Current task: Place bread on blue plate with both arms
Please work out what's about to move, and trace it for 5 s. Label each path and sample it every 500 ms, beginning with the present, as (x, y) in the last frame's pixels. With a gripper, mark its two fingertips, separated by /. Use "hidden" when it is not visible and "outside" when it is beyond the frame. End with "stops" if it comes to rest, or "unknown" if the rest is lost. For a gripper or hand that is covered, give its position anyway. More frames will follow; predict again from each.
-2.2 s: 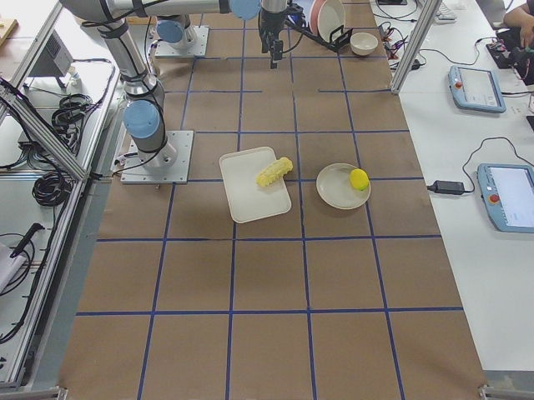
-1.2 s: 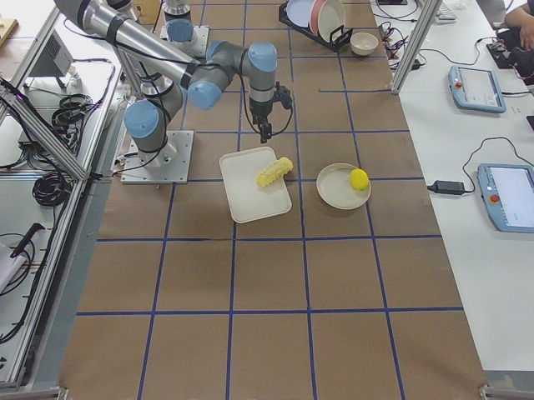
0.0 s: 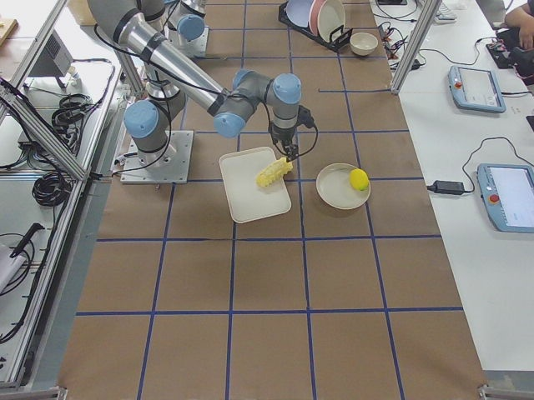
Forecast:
yellow bread: (275, 172) (275, 172) (277, 164) (279, 156) (282, 139) (278, 87) (276, 74) stops
blue plate: (301, 11) (301, 11) (302, 10) (302, 9) (301, 6) (295, 12) (292, 32) (290, 57) (289, 78) (290, 89) (290, 90)
left gripper: (292, 161)/(285, 155) (285, 173)/(279, 166) (283, 167)/(278, 161) (282, 159)/(278, 153) (283, 143)/(281, 137) (278, 89)/(277, 84) (275, 76)/(275, 71) stops
right gripper: outside outside outside outside outside outside outside outside (289, 63)/(289, 59) (292, 69)/(292, 64) (299, 50)/(298, 45)

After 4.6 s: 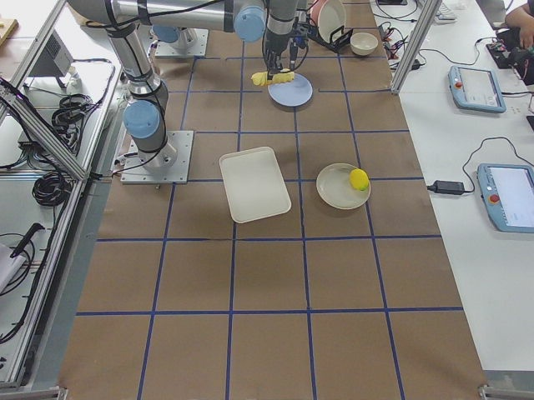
yellow bread: (273, 78) (274, 74) (278, 71) (283, 70) (286, 75) (289, 80) (293, 87) (296, 93) stops
left gripper: (272, 79)/(272, 74) (273, 77)/(273, 71) (277, 74)/(277, 69) (282, 73)/(281, 68) (285, 78)/(284, 73) (289, 83)/(286, 78) (293, 83)/(290, 78) (298, 82)/(293, 77) (297, 80)/(293, 75) (286, 78)/(285, 73) (282, 77)/(282, 71)
right gripper: (292, 70)/(292, 64) (300, 47)/(299, 42) outside outside outside outside outside outside outside outside outside

